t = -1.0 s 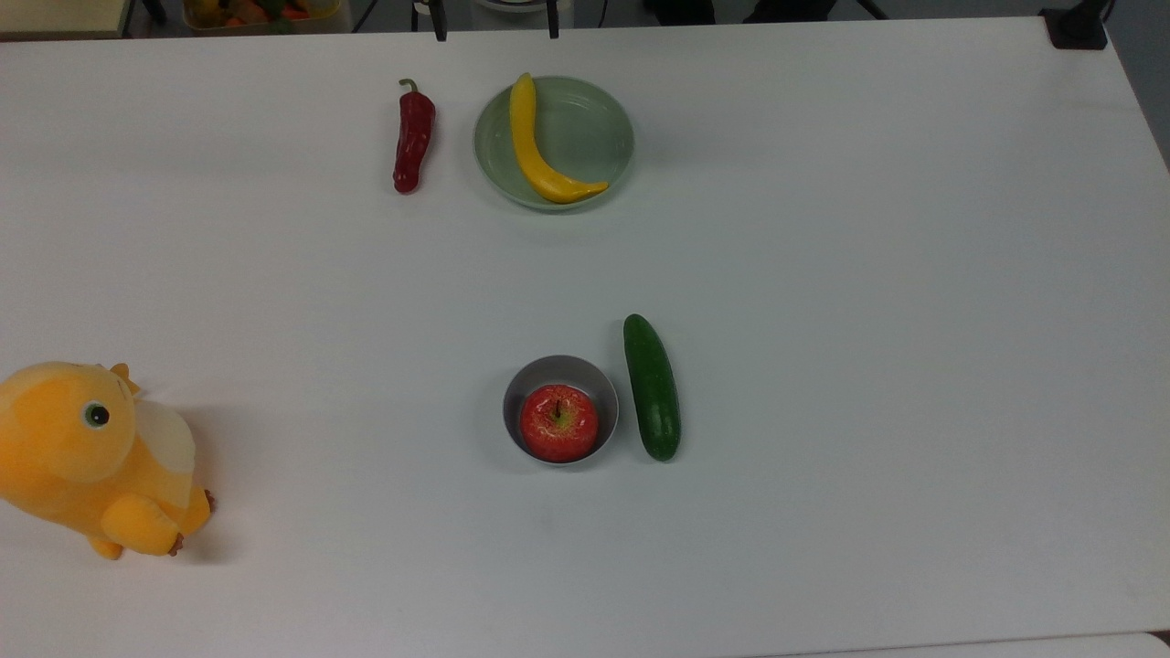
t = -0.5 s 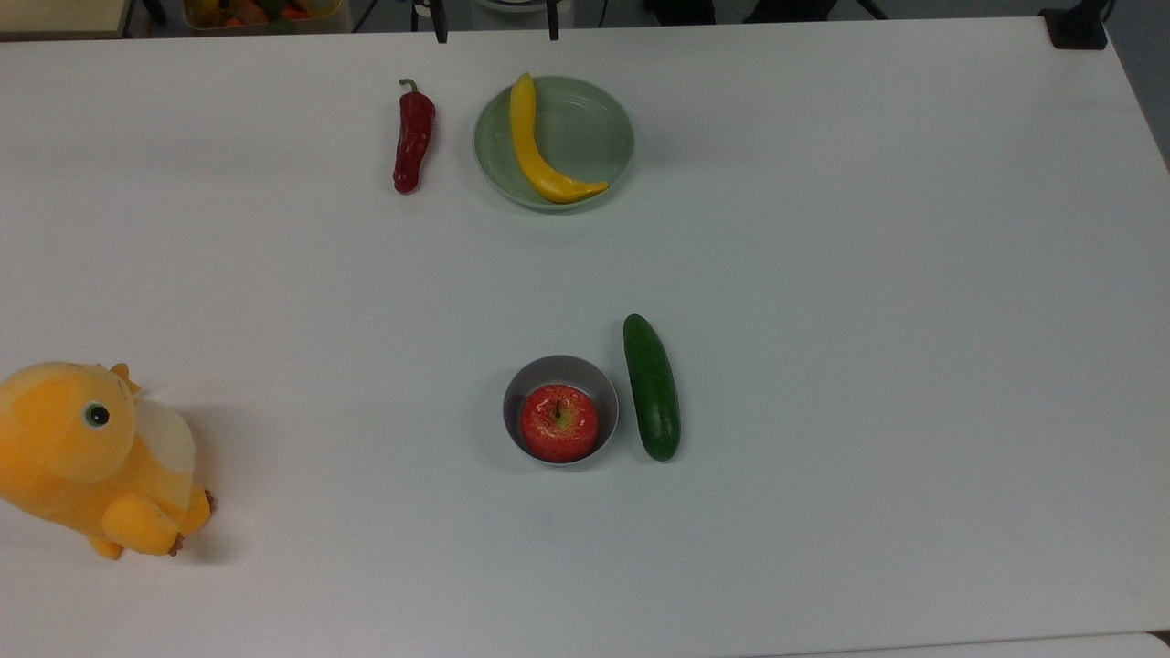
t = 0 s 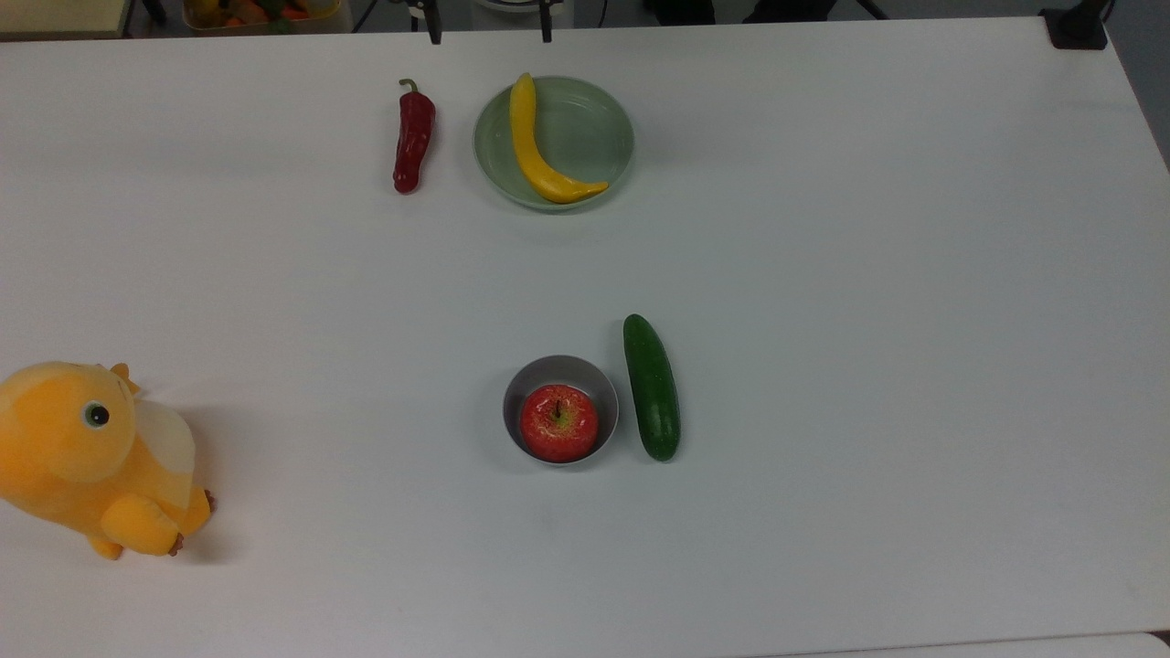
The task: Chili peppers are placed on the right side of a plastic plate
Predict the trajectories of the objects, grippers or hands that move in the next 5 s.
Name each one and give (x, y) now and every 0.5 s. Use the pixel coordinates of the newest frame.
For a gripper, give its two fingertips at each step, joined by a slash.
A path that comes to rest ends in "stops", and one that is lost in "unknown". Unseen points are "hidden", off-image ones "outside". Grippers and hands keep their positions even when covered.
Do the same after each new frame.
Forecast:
red chili pepper: (413, 139) (413, 139) (413, 139) (413, 139) (413, 139) (402, 135) (406, 131) (418, 125) (454, 130) (457, 133) (450, 150)
black two-finger gripper: (435, 44)/(547, 42) (365, 78)/(467, 80) (349, 115)/(438, 117) (367, 144)/(445, 149) (381, 159)/(429, 164) (388, 161)/(417, 164) (392, 157)/(421, 160) (403, 151)/(433, 154) (439, 156)/(470, 159) (441, 158)/(475, 161) (424, 162)/(495, 156)

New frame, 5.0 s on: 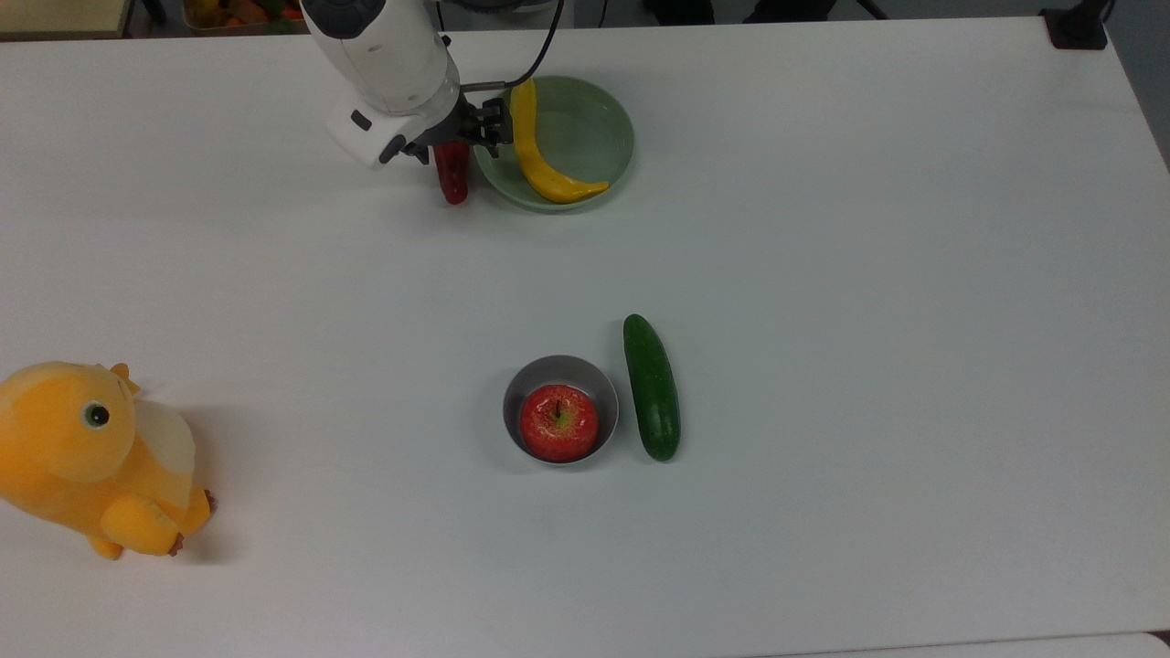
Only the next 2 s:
black two-finger gripper: (424, 163)/(495, 157) (405, 137)/(493, 135) (397, 101)/(495, 101) outside outside

